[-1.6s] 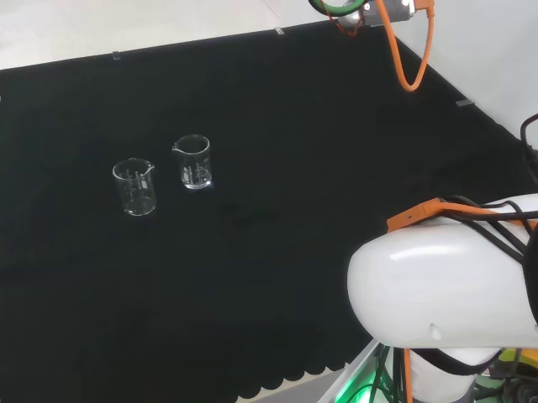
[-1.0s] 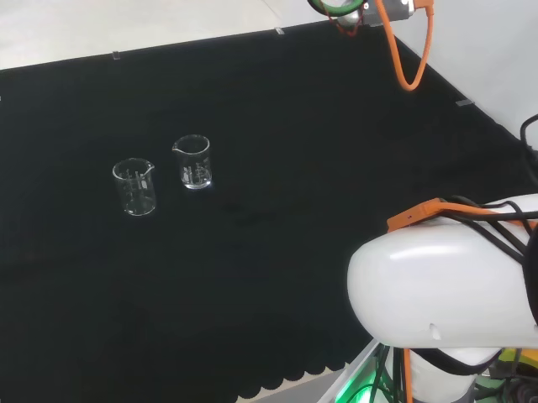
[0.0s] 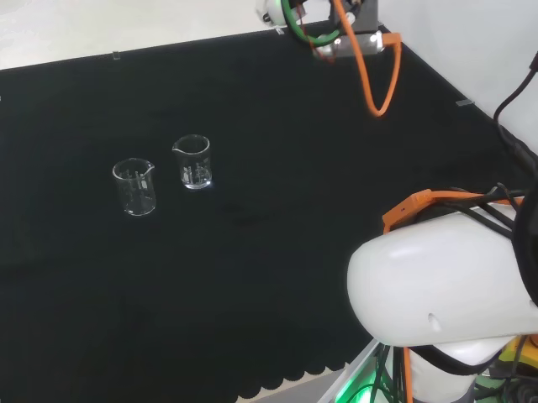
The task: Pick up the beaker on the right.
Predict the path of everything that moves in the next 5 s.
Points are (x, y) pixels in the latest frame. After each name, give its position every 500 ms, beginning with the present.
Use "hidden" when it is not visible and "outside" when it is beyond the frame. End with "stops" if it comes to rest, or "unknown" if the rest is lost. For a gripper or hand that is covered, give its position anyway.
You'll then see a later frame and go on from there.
robot's hand: outside (258, 2) (247, 19) (246, 36) (246, 48) (235, 61) (235, 79) (232, 94) (228, 113) (222, 123) (215, 129)

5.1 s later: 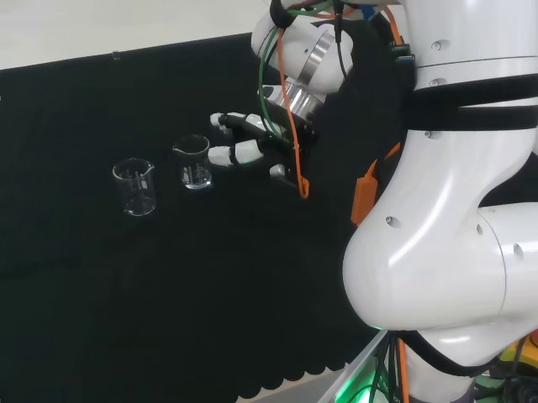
robot's hand: (214, 130) (206, 136) (198, 135) (196, 143) (196, 146) (195, 148) (190, 151) stops

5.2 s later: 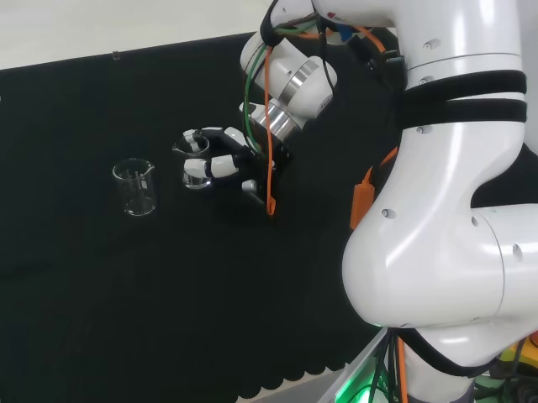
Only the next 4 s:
clear glass beaker with liquid: (194, 162) (193, 162) (192, 163) (193, 162) (198, 160) (193, 149) stops
robot's hand: (191, 152) (191, 154) (191, 157) (187, 148) (192, 146) (187, 136) stops

